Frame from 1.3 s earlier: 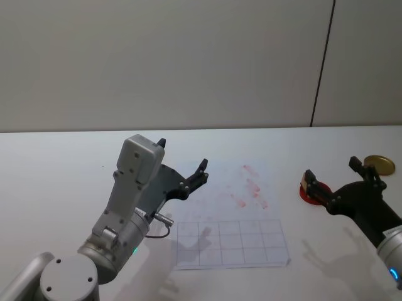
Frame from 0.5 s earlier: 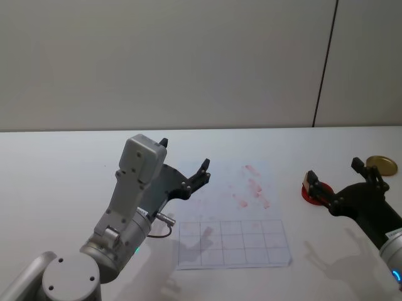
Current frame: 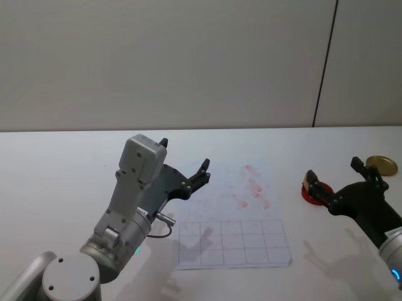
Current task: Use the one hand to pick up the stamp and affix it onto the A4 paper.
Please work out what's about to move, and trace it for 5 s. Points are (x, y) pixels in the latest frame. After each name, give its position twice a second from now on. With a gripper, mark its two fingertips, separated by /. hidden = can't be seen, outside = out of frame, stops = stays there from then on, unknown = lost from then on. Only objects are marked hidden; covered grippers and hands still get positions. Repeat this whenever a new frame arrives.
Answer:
wooden stamp: (312, 186) (312, 186) (312, 186) (312, 186) (312, 186) (312, 186) (312, 186) (315, 185) (321, 184) (326, 184) (327, 184)
robot's right gripper: (308, 176)/(349, 162) (303, 164)/(346, 151) (315, 161)/(358, 151) (319, 172)/(360, 164) (312, 182)/(351, 175) (302, 184)/(339, 177) (298, 185)/(328, 179) (303, 184)/(318, 181) (316, 178)/(324, 176) (326, 179)/(335, 177) (321, 181)/(330, 179)

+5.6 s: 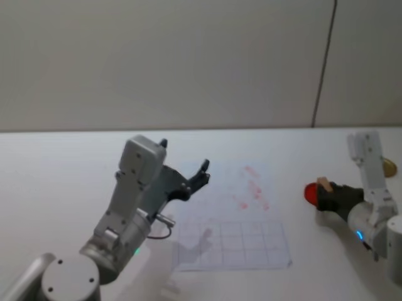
wooden stamp: (323, 189) (322, 191) (321, 180) (313, 162) (295, 142) (284, 160) (273, 178) (263, 195) (261, 206) (261, 210) (263, 202)
robot's right gripper: (318, 189)/(327, 187) (317, 195)/(325, 194) (316, 194)/(324, 192) (312, 157)/(321, 156) (282, 143)/(290, 141) (254, 168)/(263, 166) (259, 184)/(268, 181) (256, 199)/(264, 196) (254, 212)/(262, 209) (256, 219)/(264, 216) (257, 218)/(265, 215)

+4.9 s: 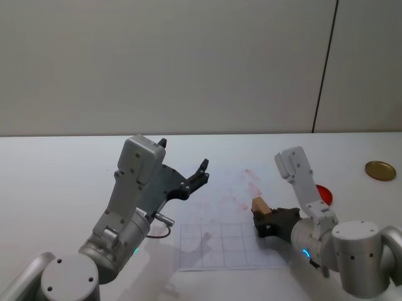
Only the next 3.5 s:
wooden stamp: (261, 210) (272, 169) (283, 128) (316, 116) (349, 133) (345, 154) (331, 172) (323, 184)
robot's right gripper: (257, 220)/(265, 217) (257, 192)/(265, 189) (265, 132)/(274, 129) (308, 119)/(317, 117) (345, 139)/(355, 138) (339, 158)/(348, 157) (317, 177)/(327, 176) (307, 178)/(332, 173)

